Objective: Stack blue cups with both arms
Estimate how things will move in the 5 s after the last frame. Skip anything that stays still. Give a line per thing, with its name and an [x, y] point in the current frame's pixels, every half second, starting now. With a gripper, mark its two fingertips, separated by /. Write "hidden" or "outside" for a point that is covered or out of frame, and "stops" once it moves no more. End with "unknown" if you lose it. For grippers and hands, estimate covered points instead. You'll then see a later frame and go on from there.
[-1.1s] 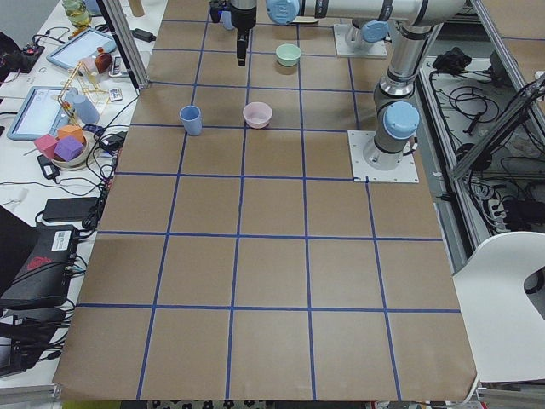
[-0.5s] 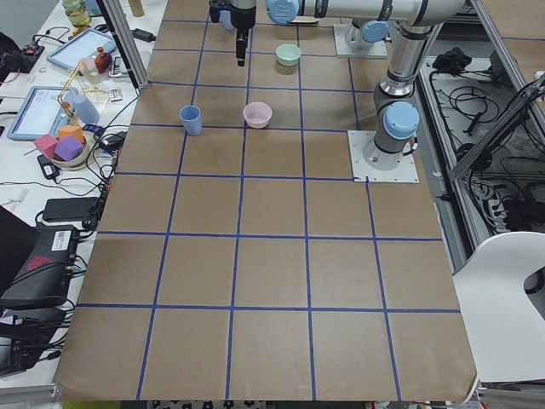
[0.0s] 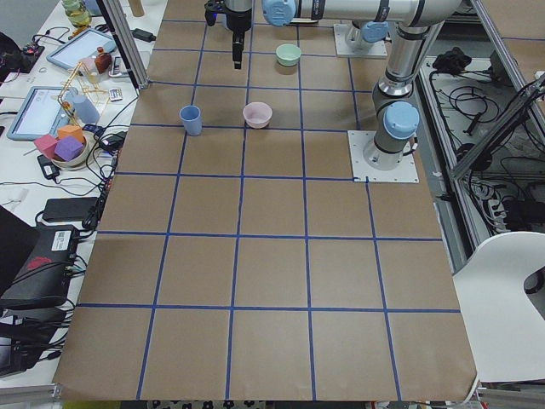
blue cup: [192, 121] [192, 121] [192, 121] [192, 121] [193, 114] [196, 97] [211, 78] [218, 72] [222, 73] stops
blue cup: [228, 16] [228, 16] [228, 16] [228, 16] [228, 16] [228, 16] hidden hidden hidden [219, 20] [221, 29]
right gripper: [238, 69]/[238, 65] [207, 84]/[206, 79] [188, 98]/[185, 93] [188, 110]/[183, 107] [190, 109]/[185, 107] [195, 91]/[190, 88] [209, 71]/[207, 68] [217, 60]/[215, 56] [221, 54]/[219, 49] [225, 47]/[222, 41] [230, 47]/[229, 41]

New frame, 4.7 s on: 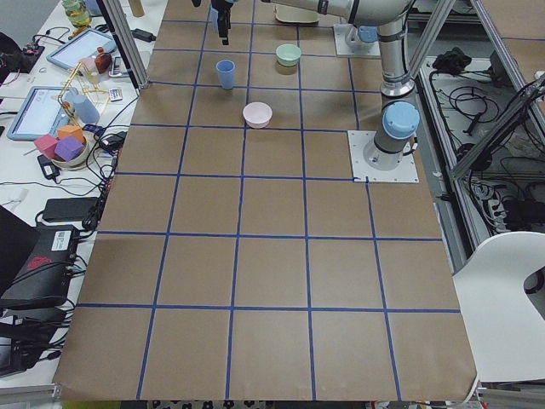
blue cup: [219, 20] [222, 34] [226, 48] [226, 55] [225, 60] [225, 66] stops
right gripper: [226, 45]/[223, 39] [233, 48]/[232, 42] [232, 52]/[232, 47] [232, 53]/[232, 48] [232, 53]/[232, 48] [232, 53]/[232, 48] [232, 53]/[232, 48] [232, 53]/[232, 48] [231, 53]/[231, 48] [229, 53]/[229, 48] [227, 54]/[226, 48]
left gripper: [214, 11]/[218, 12] [218, 24]/[222, 25] [222, 37]/[226, 39] [221, 42]/[227, 44] [220, 43]/[228, 46] [219, 45]/[228, 48] outside outside outside outside outside

